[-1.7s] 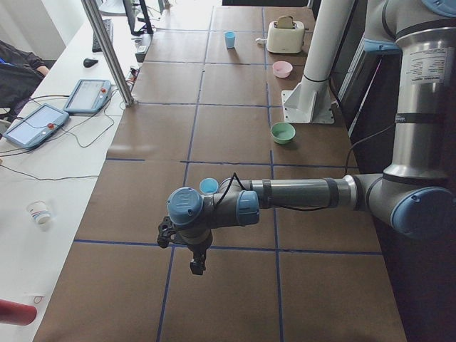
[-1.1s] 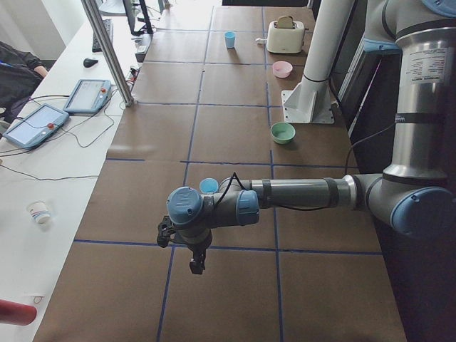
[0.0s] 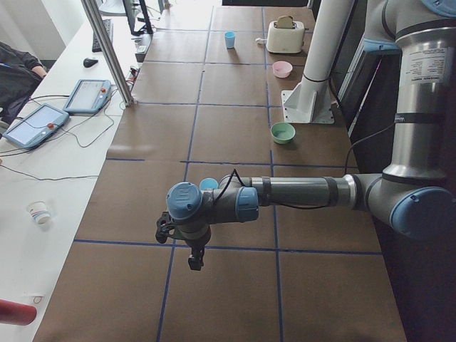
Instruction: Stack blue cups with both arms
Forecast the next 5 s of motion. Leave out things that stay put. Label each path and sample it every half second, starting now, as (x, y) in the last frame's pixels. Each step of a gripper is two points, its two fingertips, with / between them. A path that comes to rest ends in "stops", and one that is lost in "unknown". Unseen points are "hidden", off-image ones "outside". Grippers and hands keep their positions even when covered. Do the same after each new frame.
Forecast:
light blue cup: (209, 190) (209, 190) (209, 190) (209, 190) (209, 190) (209, 190) (208, 179) (208, 163) (209, 142) (219, 109) (223, 103)
robot's left gripper: (200, 257)/(204, 230) (198, 229)/(201, 204) (203, 211)/(203, 189) (209, 209)/(208, 188) (210, 211)/(210, 190) (214, 207)/(213, 188) (215, 204)/(214, 193) (215, 188)/(215, 188) (211, 150)/(210, 149) (227, 110)/(227, 110) (233, 97)/(232, 97)

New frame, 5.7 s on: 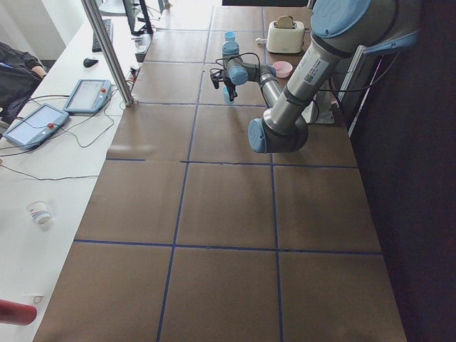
light blue cup: (229, 40) (229, 40) hidden hidden hidden hidden hidden (229, 40) (228, 40) (223, 43) (217, 45)
robot's left gripper: (232, 101)/(232, 100) (231, 104)/(231, 104) (231, 104)/(227, 94) (229, 99)/(223, 87) (224, 99)/(218, 86) (220, 103)/(214, 89) (218, 111)/(213, 97) (220, 126)/(216, 111) (219, 142)/(218, 127) (215, 158)/(216, 142) (203, 175)/(208, 158)
robot's right gripper: outside outside outside (223, 4)/outside (224, 17)/(225, 13) (228, 29)/(228, 23) (230, 34)/(230, 28) (231, 37)/(231, 32) (228, 36)/(228, 36) (223, 37)/(223, 37) (215, 39)/(215, 39)

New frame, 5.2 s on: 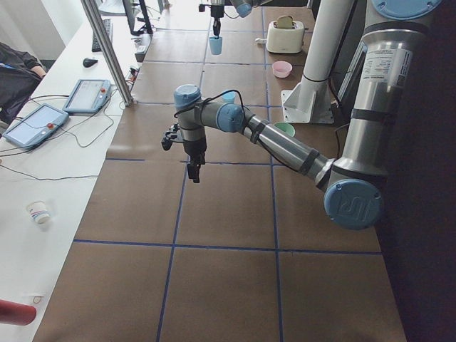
light blue cup: (215, 46) (223, 64) (229, 77) (228, 81) (227, 84) (227, 85) (228, 88) (229, 97) stops
robot's left gripper: (198, 182)/(203, 165) (188, 199)/(195, 181) (189, 213)/(197, 194) (189, 218)/(197, 199) (189, 219)/(197, 200) (189, 219)/(197, 200) (189, 219)/(197, 200) (189, 219)/(197, 200) (189, 235)/(197, 213) (191, 247)/(197, 223) (193, 250)/(198, 225)
robot's right gripper: (216, 42)/(216, 42) (221, 59)/(221, 59) (229, 74)/(229, 74) (229, 77)/(229, 77) (227, 79)/(227, 79) (226, 80)/(226, 80) (226, 81)/(227, 79) (226, 80)/(227, 74) (223, 66)/(224, 59) (219, 47)/(218, 40) (220, 26)/(217, 20)

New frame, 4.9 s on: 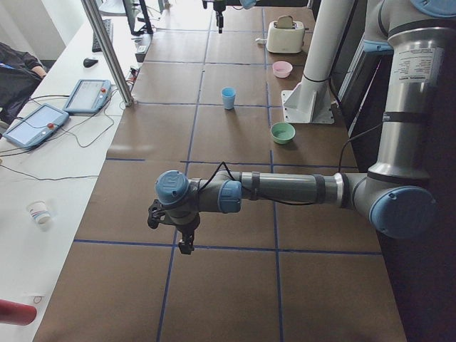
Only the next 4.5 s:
robot's left gripper: (193, 249)/(198, 224) (193, 250)/(198, 225) (193, 250)/(198, 225) (194, 251)/(199, 226) (195, 251)/(200, 226) (194, 253)/(199, 227) (192, 257)/(197, 231) stops
robot's right gripper: (219, 31)/(217, 25) (222, 12)/(220, 7) (225, 5)/(224, 1) (227, 3)/outside stops

